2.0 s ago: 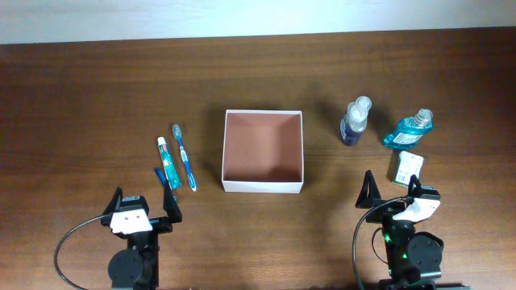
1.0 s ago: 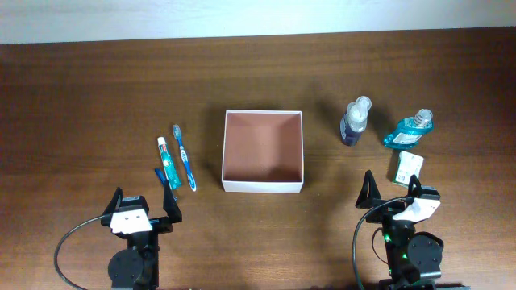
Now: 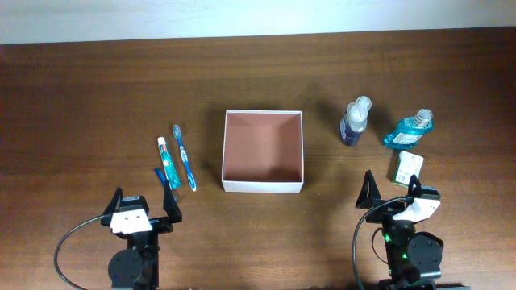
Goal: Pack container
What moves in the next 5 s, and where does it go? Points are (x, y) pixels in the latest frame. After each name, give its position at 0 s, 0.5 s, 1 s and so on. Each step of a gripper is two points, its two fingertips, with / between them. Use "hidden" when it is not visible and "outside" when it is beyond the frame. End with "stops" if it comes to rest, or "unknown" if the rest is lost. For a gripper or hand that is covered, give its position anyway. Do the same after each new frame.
robot's right gripper: (371, 172)/(410, 177) (371, 172)/(410, 177) (371, 172)/(410, 177) (371, 172)/(410, 177) (371, 172)/(410, 177) (371, 172)/(410, 177) (370, 173)/(409, 177) (351, 179)/(388, 175) (362, 166)/(405, 158) (363, 117)/(409, 116) (353, 89)/(396, 91)

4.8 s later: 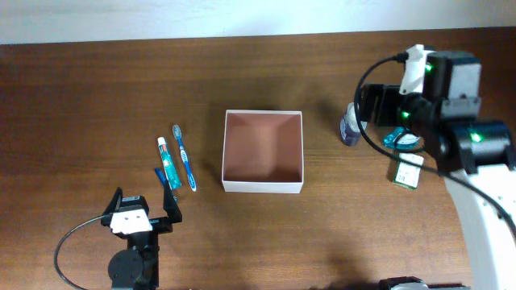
robot's right gripper: (359, 93)/(404, 94) (349, 90)/(388, 93) (348, 101)/(378, 103) (350, 103)/(377, 105) (348, 100)/(377, 100) (345, 104)/(374, 104) (345, 106)/(369, 106) (348, 105)/(368, 105) (351, 102)/(366, 102) (354, 103)/(363, 103) (357, 106)/(366, 106)

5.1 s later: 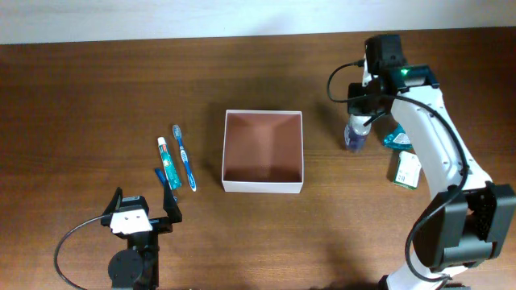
clear pump bottle with purple liquid: (358, 124) (347, 120) (322, 118) (297, 121) (285, 128) (285, 129) (286, 129) (291, 127) (294, 125) stops
robot's right gripper: (358, 104)/(367, 104) (343, 100)/(353, 99) (316, 97)/(326, 96) (290, 101)/(300, 100) (279, 106)/(289, 105) (277, 109)/(287, 108) (279, 110)/(289, 110) (283, 110)/(293, 110) (288, 102)/(297, 102) stops

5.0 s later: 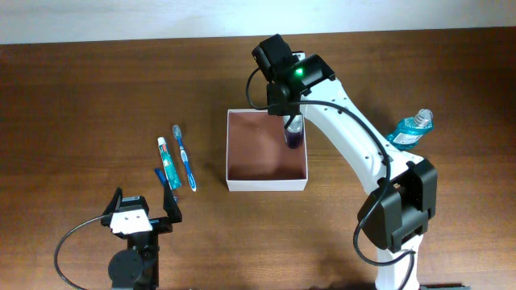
robot's right gripper: (287, 102)/(297, 101) (287, 109)/(297, 108) (281, 109)/(304, 107) (285, 110)/(313, 107) (333, 95)/(366, 95) (410, 100)/(448, 107) (422, 105)/(459, 112) (412, 115)/(442, 119) (409, 115)/(430, 118) stops

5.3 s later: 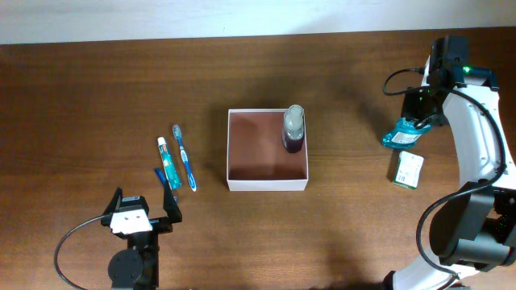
teal mouthwash bottle: (407, 130) (407, 129) (406, 130) (394, 131) (369, 133) (335, 141) (299, 155) (286, 160) stops
robot's right gripper: (413, 115)/(424, 117) (412, 115)/(420, 116) (411, 116)/(419, 117) (416, 107)/(424, 109) (381, 109)/(390, 108) (332, 123)/(341, 121) (296, 136)/(305, 133) (283, 141)/(290, 138) (282, 140)/(289, 136) (284, 143)/(290, 138) (286, 151)/(292, 146)

